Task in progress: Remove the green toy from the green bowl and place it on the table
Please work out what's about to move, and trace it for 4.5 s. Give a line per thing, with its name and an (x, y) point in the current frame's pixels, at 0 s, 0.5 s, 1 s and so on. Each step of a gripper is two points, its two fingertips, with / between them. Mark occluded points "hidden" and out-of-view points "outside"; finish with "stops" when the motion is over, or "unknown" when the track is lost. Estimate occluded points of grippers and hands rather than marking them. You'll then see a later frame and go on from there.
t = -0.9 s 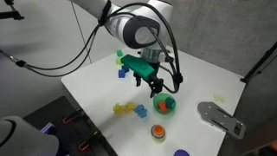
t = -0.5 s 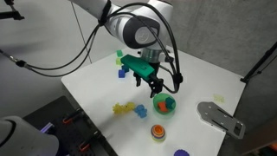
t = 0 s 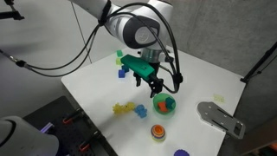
dark green toy: (170, 103) (170, 103) (170, 103) (170, 103) (170, 103) (170, 103) (170, 103) (170, 103) (161, 97) (151, 90)
gripper: (151, 97)/(138, 87) (152, 97)/(140, 87) (159, 94)/(147, 85) (167, 92)/(155, 84) (171, 98)/(160, 91) (173, 104)/(162, 97) (173, 106)/(164, 101) (172, 103)/(167, 100) (166, 94)/(164, 93) (151, 90)/(148, 89)

